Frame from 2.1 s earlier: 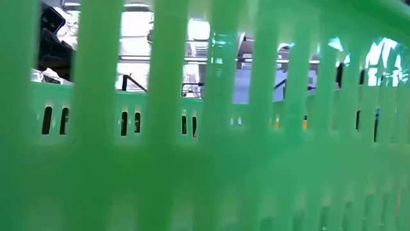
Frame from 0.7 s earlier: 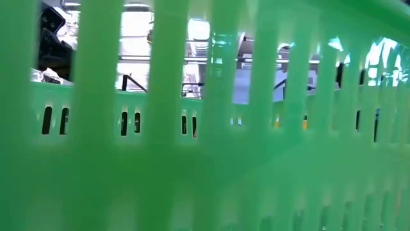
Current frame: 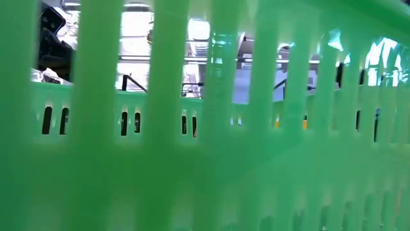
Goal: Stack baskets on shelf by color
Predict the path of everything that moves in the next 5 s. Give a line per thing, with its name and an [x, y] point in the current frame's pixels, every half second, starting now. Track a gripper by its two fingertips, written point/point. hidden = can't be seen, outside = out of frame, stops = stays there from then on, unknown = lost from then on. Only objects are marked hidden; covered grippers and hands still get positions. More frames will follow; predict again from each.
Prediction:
robot's left gripper: [88, 64]/[88, 64] [98, 67]/[98, 67] [106, 55]/[106, 55] [106, 25]/[106, 25] [106, 43]/[106, 43] stops
robot's right gripper: [322, 79]/[321, 82] [322, 79]/[321, 82] [321, 33]/[319, 37] outside [354, 45]/[357, 48] [369, 80]/[381, 80] [351, 106]/[366, 109] [341, 130]/[353, 131] [331, 131]/[343, 130] [329, 143]/[341, 141] [327, 130]/[338, 130]

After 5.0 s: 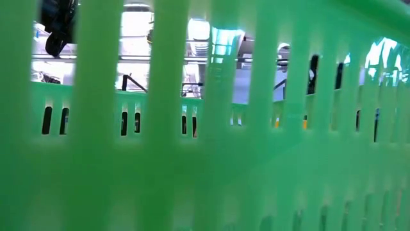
robot's right gripper: [327, 130]/[338, 130] [335, 139]/[343, 138] [351, 139]/[361, 136] [352, 133]/[367, 129] [353, 140]/[375, 138] [356, 149]/[379, 149] [362, 153]/[368, 153] [362, 135]/[363, 135] [343, 54]/[344, 54] [274, 33]/[275, 33] [237, 61]/[237, 61]

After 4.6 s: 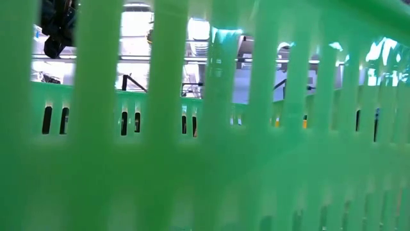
small green basket: hidden hidden hidden [213, 90] [221, 100] [224, 111] [225, 115] stops
robot's right gripper: [263, 37]/[263, 37] [235, 69]/[235, 69] [237, 84]/[237, 84] [229, 101]/[229, 101] [235, 110]/[235, 110] [232, 129]/[232, 129] [245, 131]/[246, 131] [244, 131]/[246, 131] [230, 116]/[236, 118] [219, 105]/[232, 109] [209, 82]/[217, 86]

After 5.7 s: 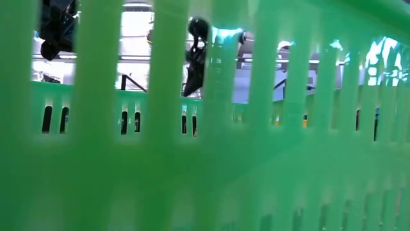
robot's right gripper: [182, 99]/[182, 99] [190, 109]/[190, 109] [188, 108]/[188, 108] [189, 110]/[189, 110] [196, 125]/[196, 125] [204, 106]/[204, 106] [242, 102]/[242, 102] [239, 102]/[239, 102] [247, 112]/[247, 112] [250, 120]/[250, 120] [230, 120]/[230, 120]

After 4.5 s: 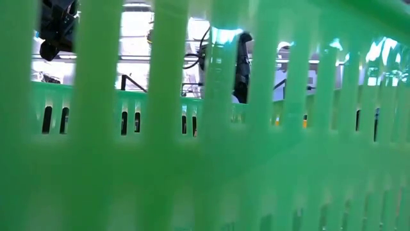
robot's left gripper: [99, 56]/[99, 56] [99, 57]/[99, 57] [99, 57]/[99, 57] [97, 59]/[97, 59] [94, 64]/[94, 64] stops
robot's right gripper: [250, 120]/[250, 120] [230, 120]/[230, 120] [232, 120]/[232, 120] [235, 95]/[235, 95] [249, 3]/[249, 3] [268, 3]/[269, 4] [291, 44]/[298, 44] [325, 77]/[355, 74] [316, 114]/[348, 112] [316, 132]/[348, 131] [321, 134]/[346, 133]

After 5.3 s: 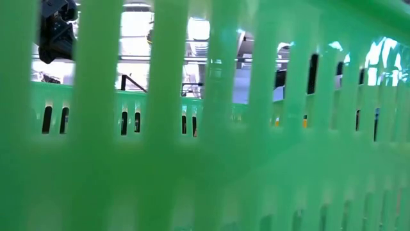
small yellow basket: [291, 122] [291, 122] [291, 121] [270, 99] [215, 46] [187, 44] [187, 88] [193, 105] [195, 109] stops
robot's right gripper: [326, 133]/[346, 131] [313, 131]/[335, 131] [310, 155]/[336, 157] [295, 152]/[296, 152] [212, 41]/[212, 41] [190, 57]/[190, 57] [190, 105]/[190, 105] [205, 116]/[205, 116] [214, 118]/[214, 118] [208, 116]/[208, 116] [207, 116]/[207, 116]

